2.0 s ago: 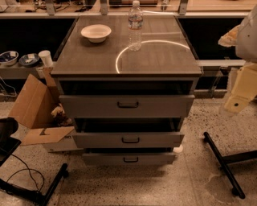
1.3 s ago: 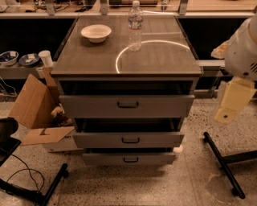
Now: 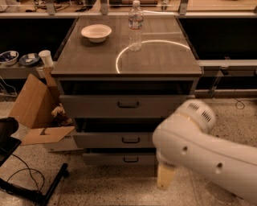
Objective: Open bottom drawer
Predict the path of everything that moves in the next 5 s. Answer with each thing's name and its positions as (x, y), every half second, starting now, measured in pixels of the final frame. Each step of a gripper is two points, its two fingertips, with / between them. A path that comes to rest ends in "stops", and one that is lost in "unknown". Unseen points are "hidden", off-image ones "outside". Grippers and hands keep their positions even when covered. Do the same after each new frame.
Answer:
robot gripper with yellow fingers: (162, 190)/(158, 180) (162, 202)/(158, 194) (157, 204)/(154, 199) (151, 204)/(150, 197) (148, 200)/(147, 192) (147, 200)/(146, 191) (147, 202)/(146, 193) (147, 195)/(146, 187) (148, 187)/(147, 179) (147, 179)/(146, 171) (148, 174)/(147, 167)

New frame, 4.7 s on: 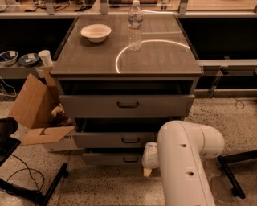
gray drawer with black handle: (130, 157) (130, 159) (130, 160) (130, 161) (130, 161) (130, 162) (130, 163) (130, 163) (130, 164) (130, 166) (130, 169)
robot gripper with yellow fingers: (147, 177)/(146, 169) (149, 173)/(148, 166) (150, 170)/(150, 162) (152, 167)/(151, 160) (152, 167)/(151, 160) (152, 170)/(151, 160) (151, 175)/(150, 161) (149, 180)/(149, 162) (149, 183)/(148, 164) (148, 185)/(147, 167) (149, 184)/(148, 174)

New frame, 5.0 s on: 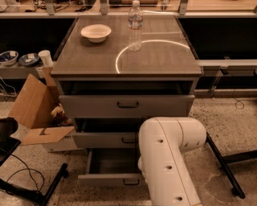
gray drawer with black handle: (130, 169) (130, 171) (130, 172) (130, 172) (130, 173) (130, 174) (130, 175) (130, 176) stops
robot gripper with yellow fingers: (149, 184)/(148, 174) (150, 187)/(149, 178) (151, 189)/(150, 180) (152, 190)/(151, 181) (153, 191)/(152, 182) (154, 194)/(153, 185) (155, 196)/(154, 187) (156, 197)/(155, 189) (156, 198)/(155, 190) (156, 200)/(155, 190) (157, 204)/(155, 191)

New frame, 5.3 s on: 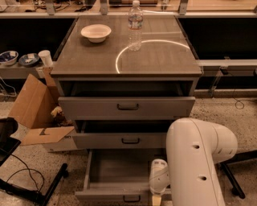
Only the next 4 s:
gray drawer with black handle: (129, 177) (129, 178) (129, 180) (129, 182) (129, 183) stops

